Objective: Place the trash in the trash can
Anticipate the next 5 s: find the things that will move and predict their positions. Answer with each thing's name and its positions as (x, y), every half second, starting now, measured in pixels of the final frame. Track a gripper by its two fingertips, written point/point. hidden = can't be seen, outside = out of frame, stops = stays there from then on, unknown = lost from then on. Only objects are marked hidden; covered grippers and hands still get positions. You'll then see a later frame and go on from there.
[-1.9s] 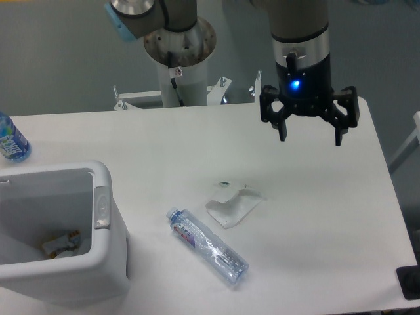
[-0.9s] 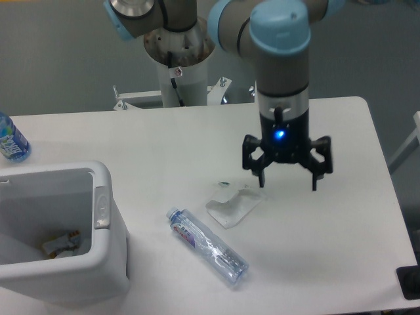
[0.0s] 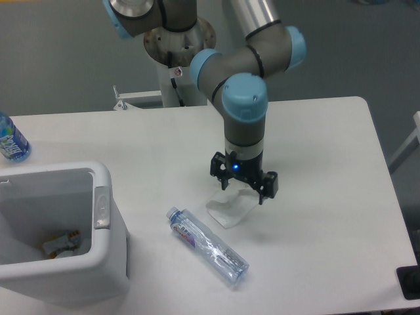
white plastic wrapper: (233, 204) (233, 204) (235, 205) (246, 202) (253, 208) (239, 212) (180, 209) (107, 214) (63, 224) (55, 228) (62, 235)
gripper: (261, 200)/(227, 186) (246, 208)/(217, 191) (241, 205)/(222, 194) (233, 199)/(233, 199) (239, 205)/(239, 205) (236, 217)/(236, 217) (157, 206)/(157, 206) (80, 207)/(80, 207) (43, 217)/(38, 216) (43, 224)/(15, 214) (71, 219)/(15, 198)

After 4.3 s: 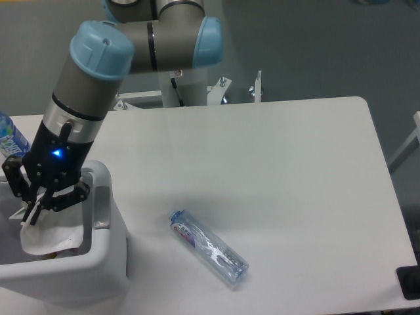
white plastic wrapper: (52, 226) (59, 233) (66, 239) (70, 242) stops
clear plastic bottle: (209, 247) (209, 247) (209, 247) (209, 247) (209, 247) (209, 247) (209, 247) (209, 247) (209, 247) (212, 243) (218, 234)
gripper: (35, 221)/(27, 218) (62, 222)/(6, 201) (132, 212)/(73, 198) (240, 219)/(192, 229) (265, 251)/(224, 268) (270, 264)/(235, 281) (264, 266)/(230, 284) (258, 266)/(225, 282) (253, 265)/(221, 281) (251, 264)/(223, 277) (248, 265)/(226, 275)

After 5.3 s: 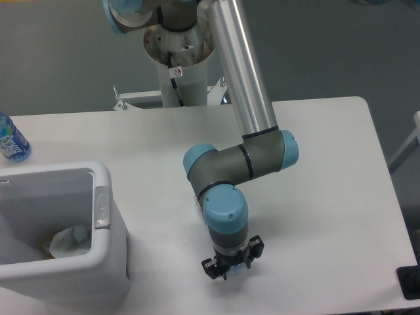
clear plastic bottle: (218, 234) (219, 232) (219, 230) (221, 229) (231, 230) (256, 221) (261, 207) (216, 204) (144, 209) (86, 219) (44, 235)
gripper: (248, 265)/(227, 276) (245, 265)/(228, 273) (245, 264)/(228, 271) (244, 264)/(230, 270) (257, 272)/(241, 278) (296, 260)/(278, 267) (318, 244)/(299, 249) (260, 243)/(236, 246) (163, 243)/(135, 243) (88, 261)/(57, 257) (28, 280)/outside

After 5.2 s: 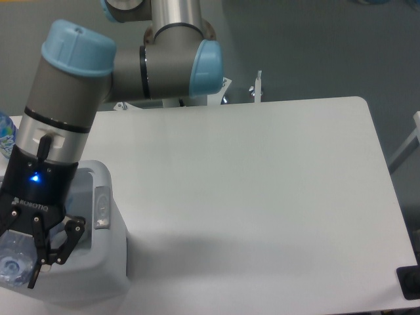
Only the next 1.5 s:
clear plastic bottle: (30, 241) (58, 238) (55, 248) (54, 252)
gripper: (19, 284)/outside (42, 276)/outside (151, 253)/(82, 244) (279, 216)/(214, 227)

